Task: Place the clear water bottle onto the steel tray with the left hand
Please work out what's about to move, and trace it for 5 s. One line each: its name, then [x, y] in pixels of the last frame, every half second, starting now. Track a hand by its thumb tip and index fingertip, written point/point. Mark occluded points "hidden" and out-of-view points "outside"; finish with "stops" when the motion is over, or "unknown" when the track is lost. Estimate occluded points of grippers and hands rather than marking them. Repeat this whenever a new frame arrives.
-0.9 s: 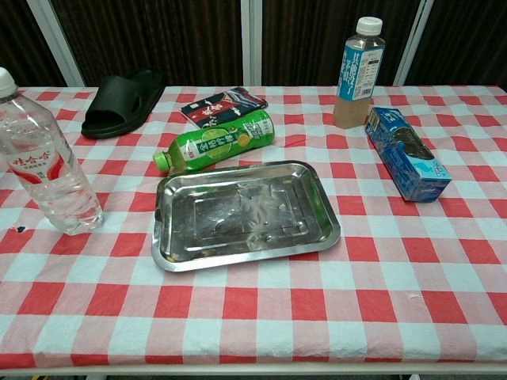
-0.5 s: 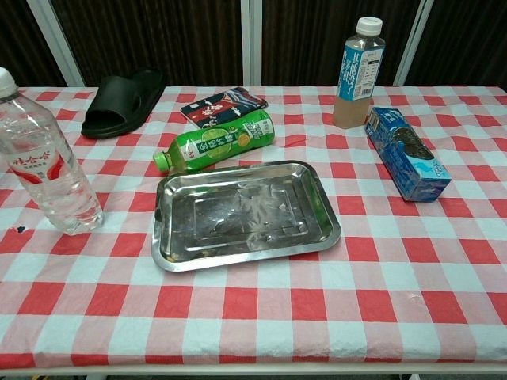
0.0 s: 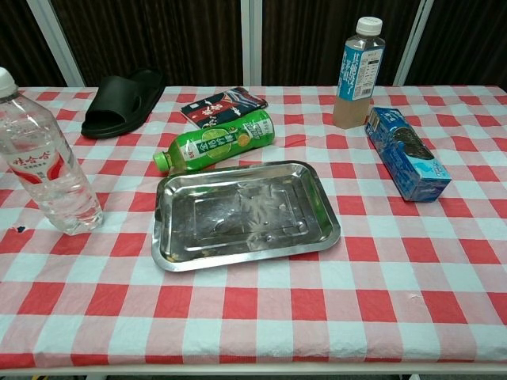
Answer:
clear water bottle with red label: [44, 158] [44, 158] [44, 158] [44, 158] [51, 88] [59, 75] [79, 57] [54, 33] [67, 14] [95, 27] [151, 80]
left robot hand: outside outside [35, 166]/[37, 94] [63, 160]/[62, 123] [73, 85]/[62, 49] [83, 71]/[69, 33] [103, 53]/[91, 15] [79, 30]/[66, 4] [90, 6]/[74, 0] [117, 16]/[104, 0] [177, 71]/[160, 33]

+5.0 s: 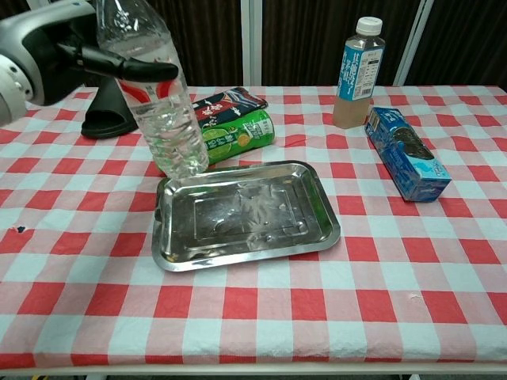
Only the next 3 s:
clear water bottle with red label: [151, 80] [175, 116] [188, 148] [202, 159] stops
left robot hand: [177, 71]/[160, 33] [204, 117]/[186, 76] [216, 150]/[203, 100] [221, 163]/[219, 99] [226, 94]/[229, 37] outside outside

